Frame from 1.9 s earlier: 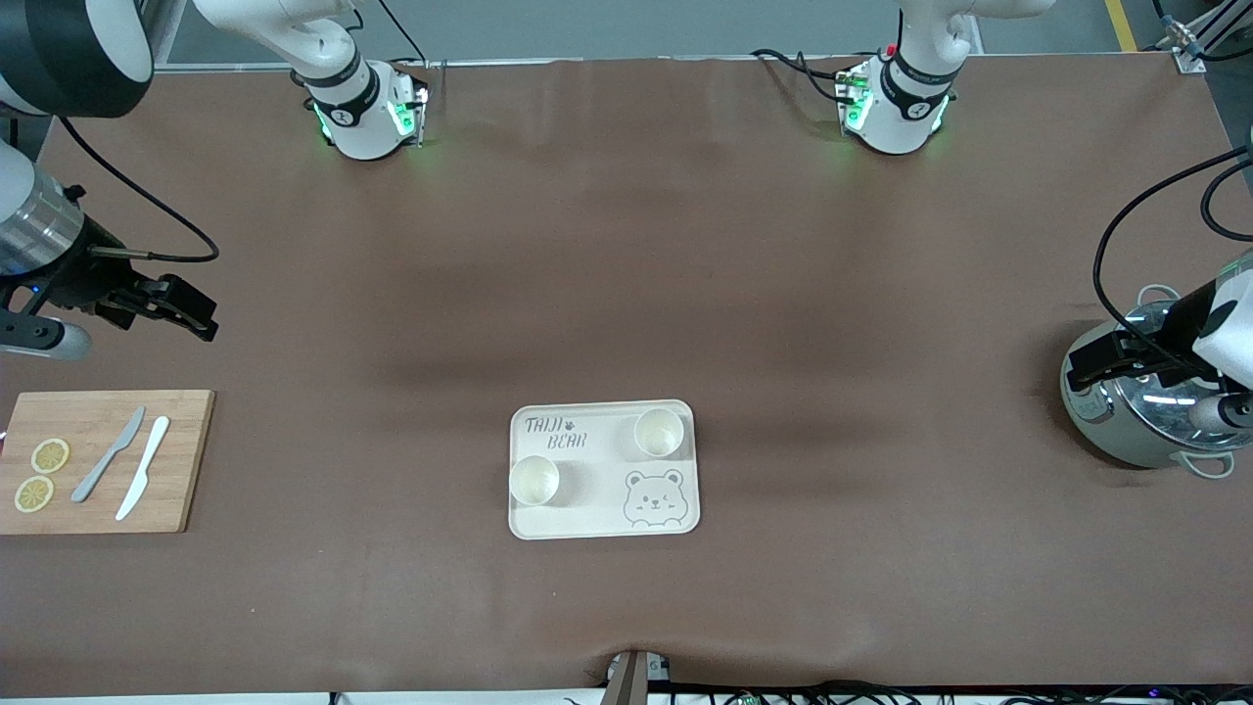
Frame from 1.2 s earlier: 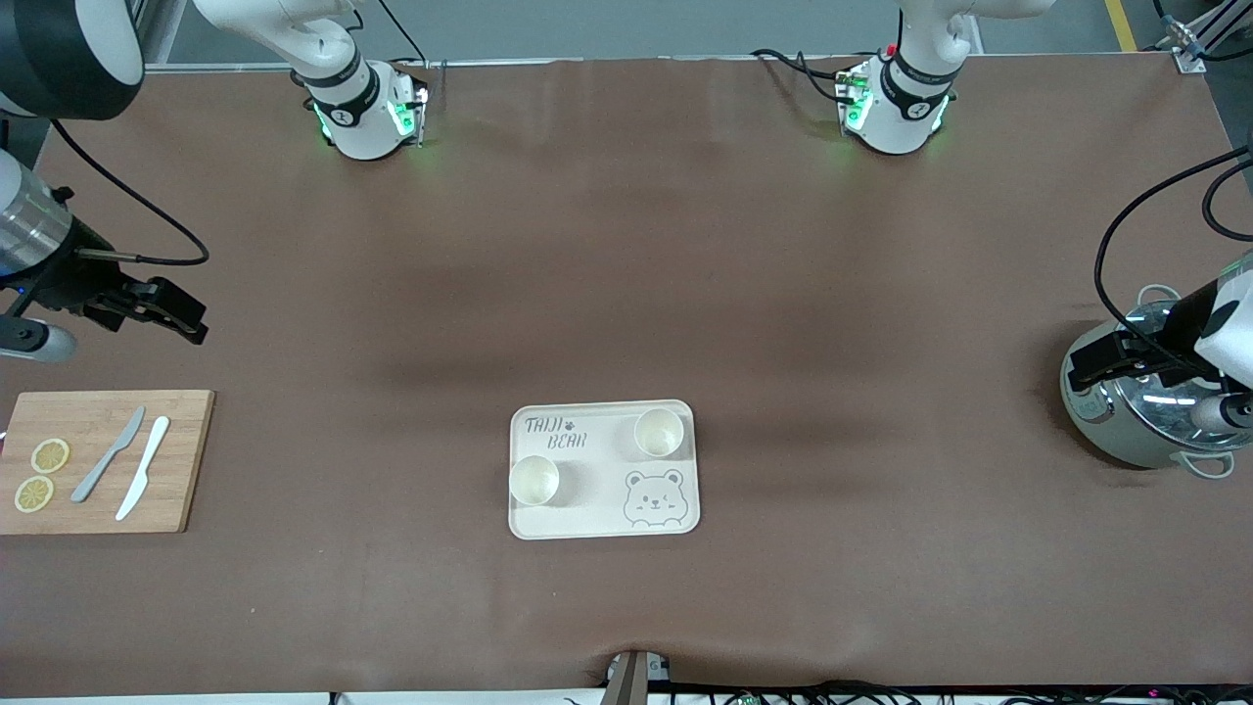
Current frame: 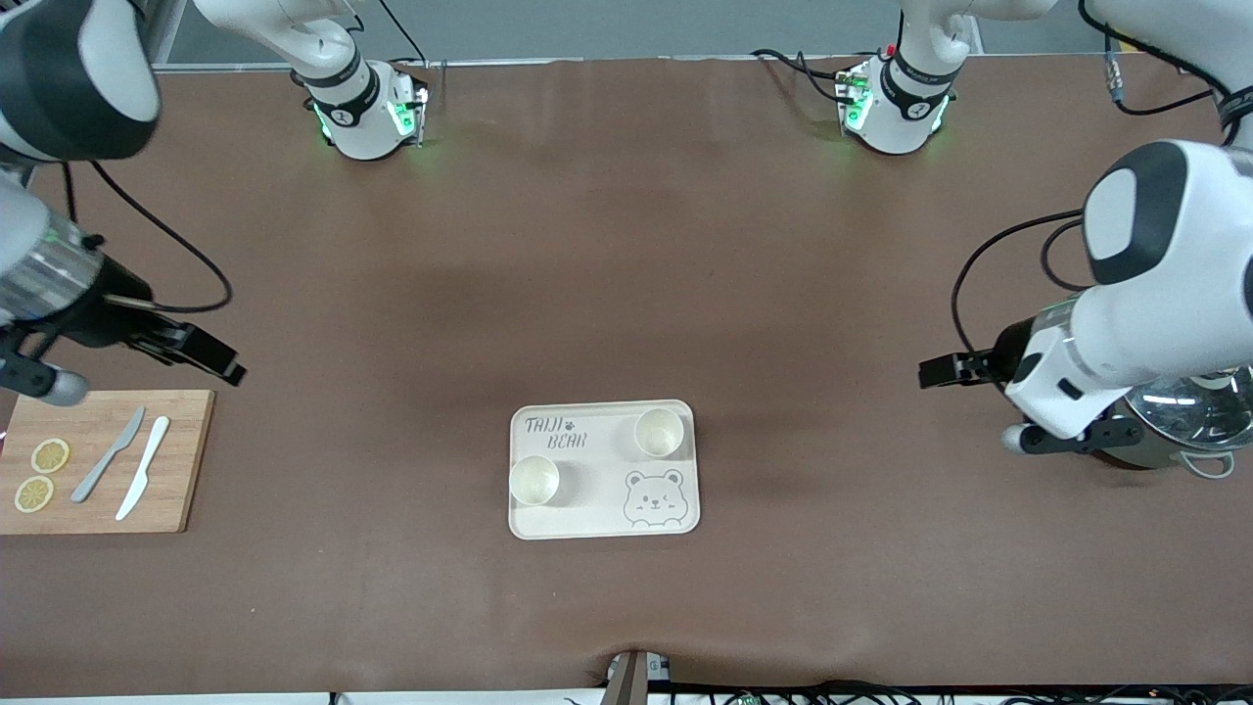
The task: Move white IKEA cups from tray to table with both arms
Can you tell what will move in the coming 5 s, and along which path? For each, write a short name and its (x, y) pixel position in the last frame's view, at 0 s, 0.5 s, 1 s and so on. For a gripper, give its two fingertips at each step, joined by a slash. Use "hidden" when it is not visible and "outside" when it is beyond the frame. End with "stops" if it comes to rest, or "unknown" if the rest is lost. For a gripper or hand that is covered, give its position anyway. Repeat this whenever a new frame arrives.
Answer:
white cup: (660, 431) (660, 431) (660, 431) (660, 431) (660, 431) (659, 432) (657, 433) (656, 435) (668, 442) (706, 460) (767, 478)
robot's left gripper: (921, 382)/(987, 376) (826, 415)/(887, 401) (760, 438)/(816, 418) (695, 440)/(749, 419) (661, 437)/(712, 417) (650, 436)/(699, 418) (661, 436)/(682, 426) (670, 433)/(672, 432) (683, 438)/(684, 437) (718, 452)/(720, 451) (782, 469)/(783, 468)
robot's right gripper: (181, 361)/(242, 380) (289, 417)/(346, 443) (360, 441)/(416, 464) (427, 446)/(481, 466) (453, 448)/(506, 467) (462, 458)/(514, 476) (466, 465)/(517, 483) (470, 471)/(520, 488) (478, 472)/(527, 489) (489, 467)/(538, 484) (496, 470)/(535, 483)

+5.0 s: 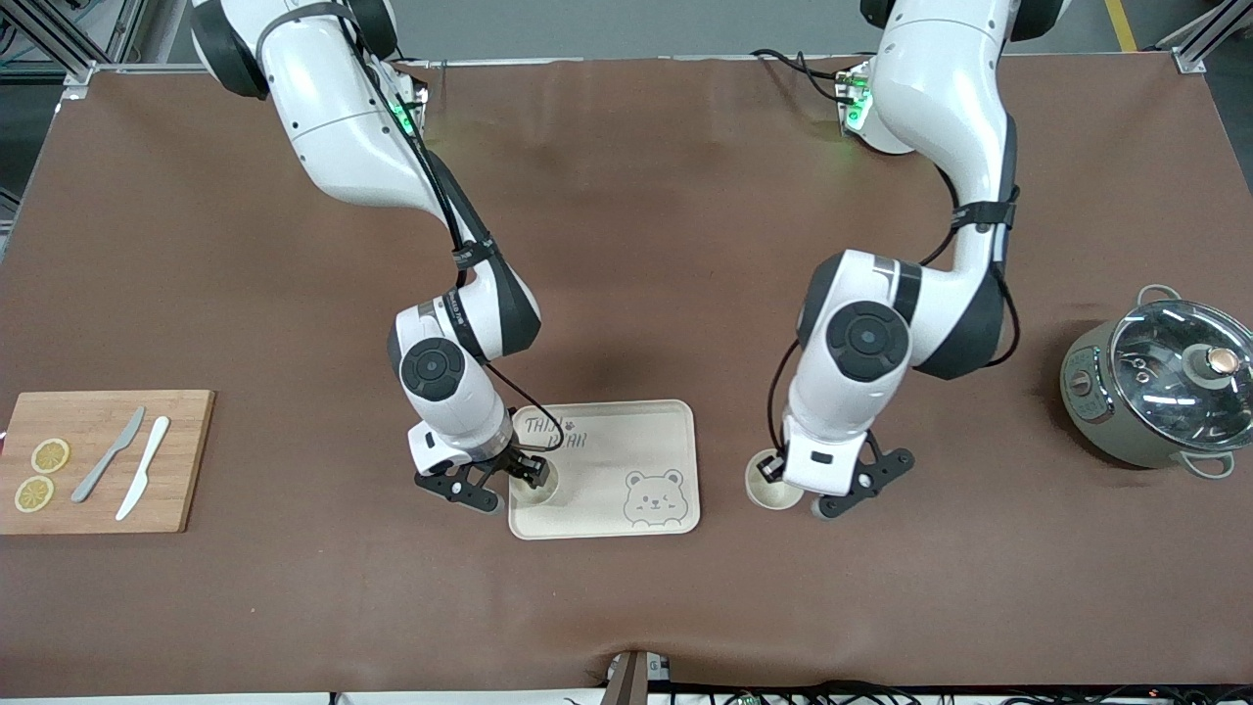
white cup: (535, 480) (535, 480) (529, 480) (516, 481) (449, 483) (327, 480) (284, 477) (289, 482) (304, 488) (315, 492) (321, 493)
white cup: (773, 480) (837, 494) (894, 503) (942, 507) (969, 513) stops
robot's left gripper: (788, 471)/(789, 470) (857, 490)/(858, 489) (917, 495)/(919, 493) (967, 495)/(968, 494) (982, 510)/(983, 509) (981, 511)/(983, 511) (980, 510)/(981, 509) (968, 517)/(1004, 504) (974, 525)/(1029, 510) (1000, 506)/(1060, 494) (1040, 457)/(1106, 447)
robot's right gripper: (497, 470)/(535, 483) (511, 473)/(530, 480) (522, 477)/(523, 478) (518, 477)/(519, 477) (432, 481)/(434, 482) (300, 483)/(302, 483) (252, 484)/(254, 484) (266, 489)/(268, 489) (282, 494)/(284, 494) (295, 498)/(297, 498) (300, 499)/(302, 499)

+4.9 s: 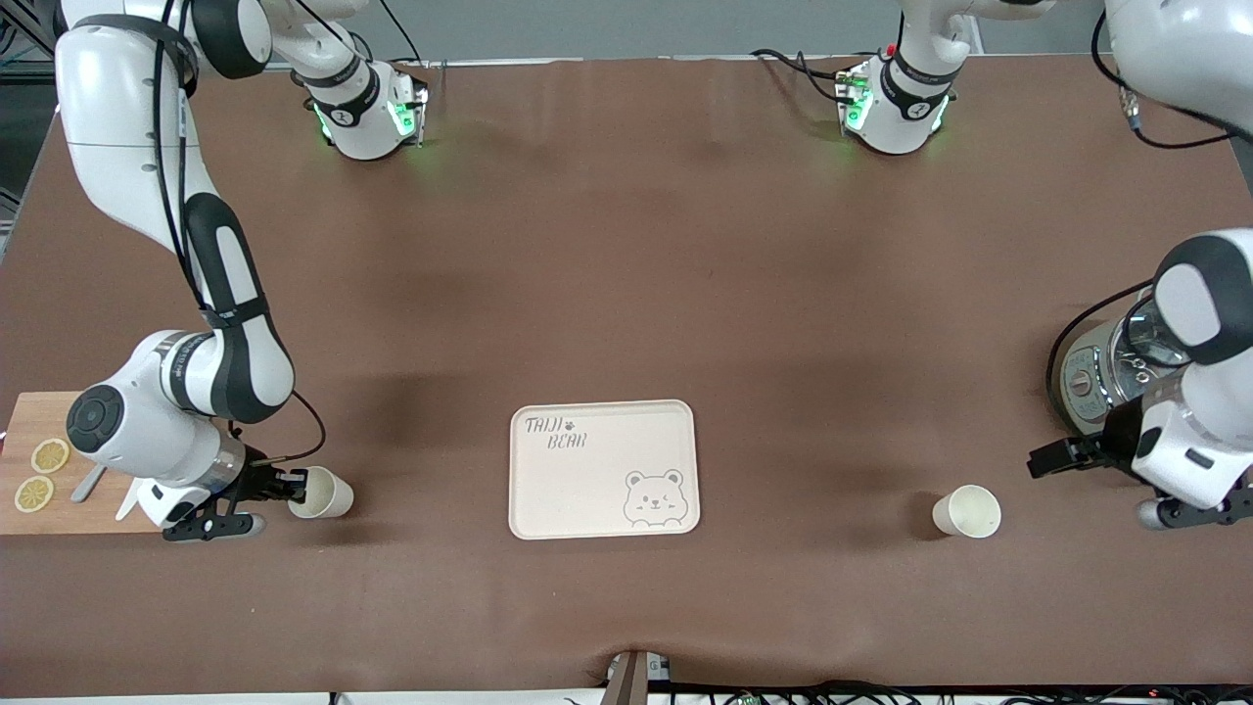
robot's left gripper: (1034, 469)/(1099, 459) (1049, 408)/(1120, 401) (1060, 363)/(1135, 358) (1072, 356)/(1153, 352) (1096, 341)/(1180, 336) stops
robot's right gripper: (300, 498)/(301, 498) (303, 499)/(305, 499) (285, 501)/(313, 497) (242, 487)/(295, 480) (177, 423)/(236, 418) (129, 317)/(203, 316) (137, 246)/(216, 253) (147, 268)/(226, 273) stops

